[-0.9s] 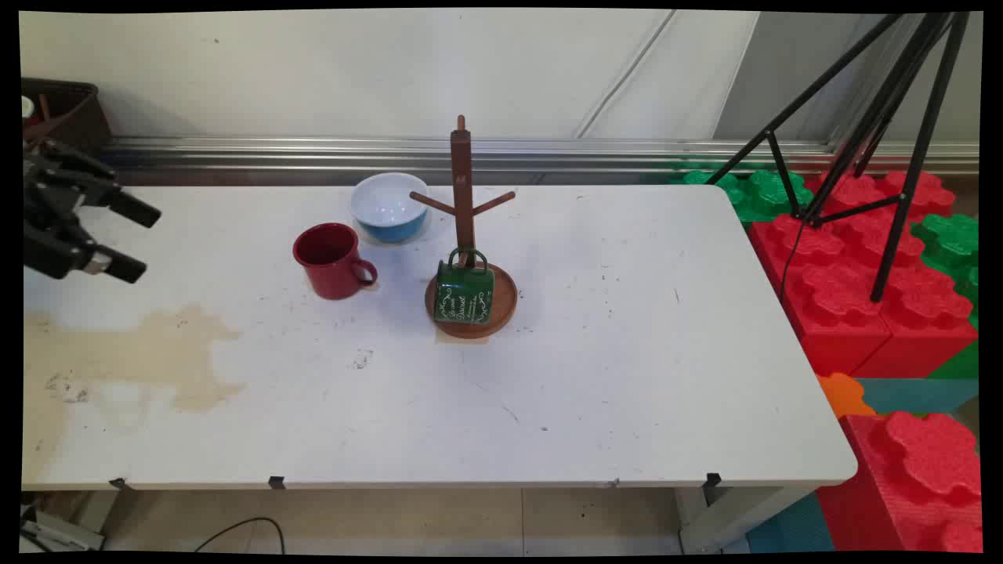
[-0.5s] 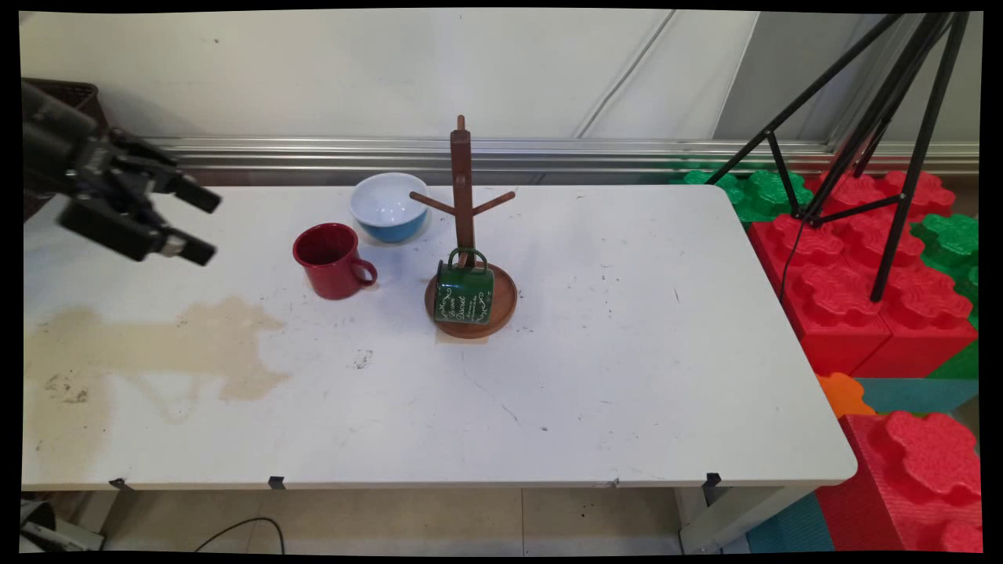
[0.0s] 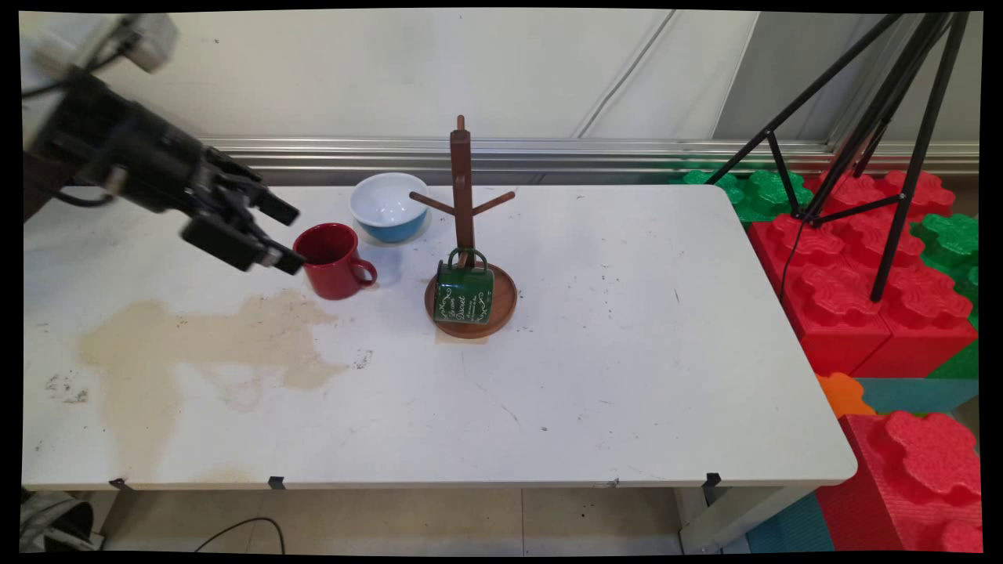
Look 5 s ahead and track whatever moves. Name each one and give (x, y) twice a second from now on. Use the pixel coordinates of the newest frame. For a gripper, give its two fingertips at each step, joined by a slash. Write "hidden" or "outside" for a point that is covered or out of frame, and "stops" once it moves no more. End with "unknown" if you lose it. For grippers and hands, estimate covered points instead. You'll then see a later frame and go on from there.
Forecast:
green patterned mug: (465, 290) (465, 290) (465, 290) (465, 290) (465, 290) (465, 290) (468, 283) (460, 285) (459, 288) (462, 291) (431, 310)
robot gripper: (299, 265)/(296, 218) (355, 292)/(344, 246) (402, 304)/(387, 261) (444, 312)/(426, 272) (464, 323)/(446, 284) (477, 326)/(455, 288) (475, 314)/(462, 294) (457, 310)/(452, 297) (454, 313)/(451, 301) (454, 316)/(453, 304) (422, 336)/(421, 322)

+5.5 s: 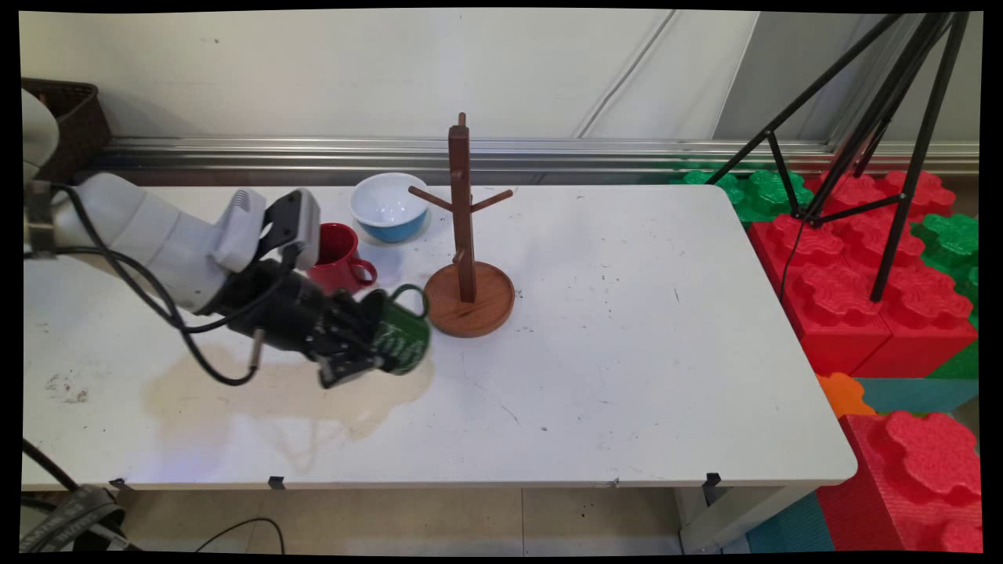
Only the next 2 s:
green patterned mug: (395, 332) (336, 317) (305, 314) (300, 318) (298, 324)
robot gripper: (384, 359)/(384, 343) (318, 344)/(322, 330) (289, 340)/(293, 326) (285, 344)/(289, 330) (284, 349)/(288, 335)

